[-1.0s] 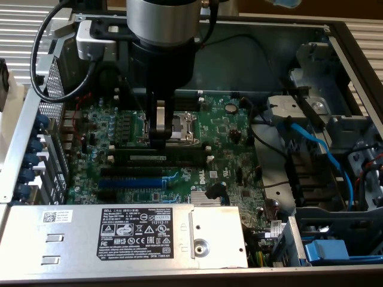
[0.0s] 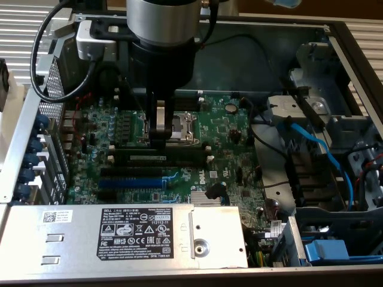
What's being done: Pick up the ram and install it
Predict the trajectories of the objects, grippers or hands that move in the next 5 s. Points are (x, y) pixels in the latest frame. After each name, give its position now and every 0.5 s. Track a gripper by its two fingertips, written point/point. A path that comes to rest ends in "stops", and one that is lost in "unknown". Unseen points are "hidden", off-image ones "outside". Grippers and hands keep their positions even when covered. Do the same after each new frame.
gripper: (157, 151)/(157, 151) (159, 151)/(159, 151) (160, 151)/(160, 151) (162, 151)/(162, 151) (164, 152)/(164, 152) (164, 152)/(164, 152) (165, 153)/(165, 153) stops

